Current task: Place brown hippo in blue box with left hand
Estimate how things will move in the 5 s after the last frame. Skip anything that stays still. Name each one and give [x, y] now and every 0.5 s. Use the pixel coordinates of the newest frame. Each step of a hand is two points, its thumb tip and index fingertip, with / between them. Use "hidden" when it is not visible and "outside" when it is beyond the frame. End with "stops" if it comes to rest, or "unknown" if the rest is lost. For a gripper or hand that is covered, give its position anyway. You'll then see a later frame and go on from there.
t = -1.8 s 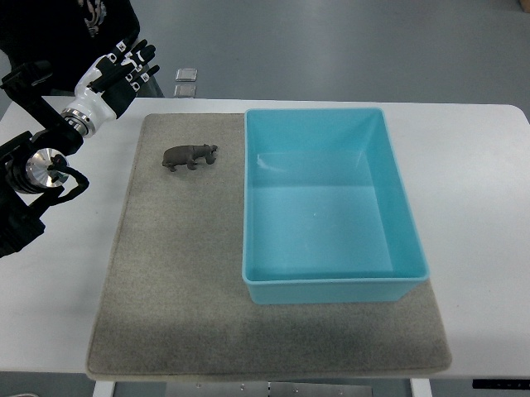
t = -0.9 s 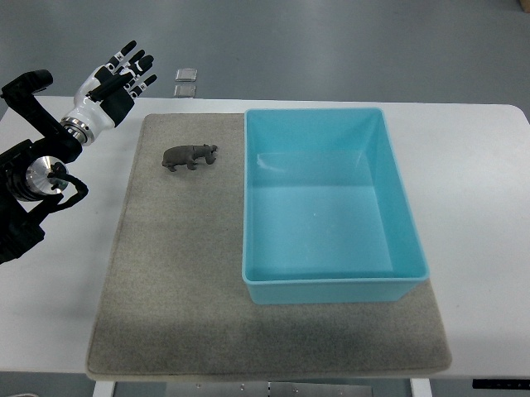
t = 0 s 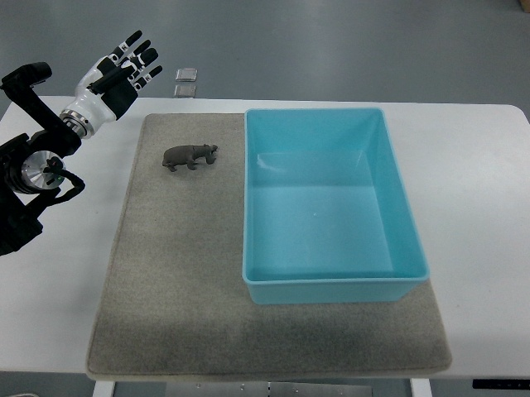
five-fingered robot hand: [156, 51]/[141, 31] [171, 61]/[159, 35] [174, 70]/[166, 40] [185, 113]/[186, 68] [189, 146]/[200, 92] [186, 162]/[206, 106] [188, 169]/[209, 118] [187, 169]/[206, 129] [186, 168]/[201, 137] [185, 166]/[196, 144] [185, 165]/[196, 144]

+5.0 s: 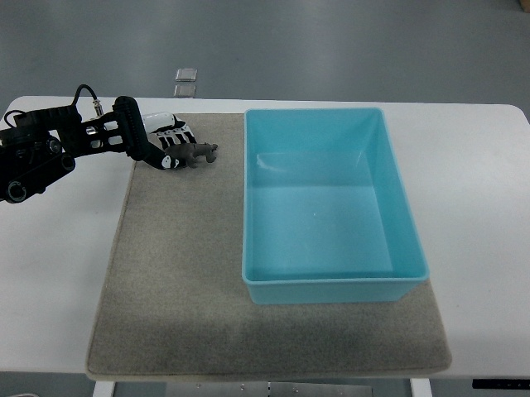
brown toy hippo: [190, 154] [191, 122] [246, 128] [302, 134] [320, 174] [329, 212] [332, 224] [330, 228] stops
five-fingered robot hand: [185, 165]/[196, 144] [186, 132]/[196, 113] [239, 139]/[254, 117] [291, 146]/[311, 122] [308, 185]/[330, 164] [317, 222]/[340, 205] [319, 229]/[343, 211] [313, 221]/[355, 175] [314, 172]/[348, 101] [270, 99]/[278, 51] [217, 23]/[197, 8]

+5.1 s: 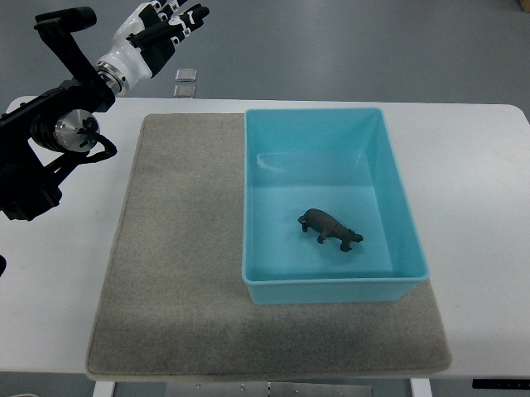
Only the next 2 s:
five-fingered robot hand: [208, 10]/[182, 0] [172, 15]/[151, 5] [143, 23]/[125, 15] [149, 35]/[126, 27] [156, 45]/[128, 33]

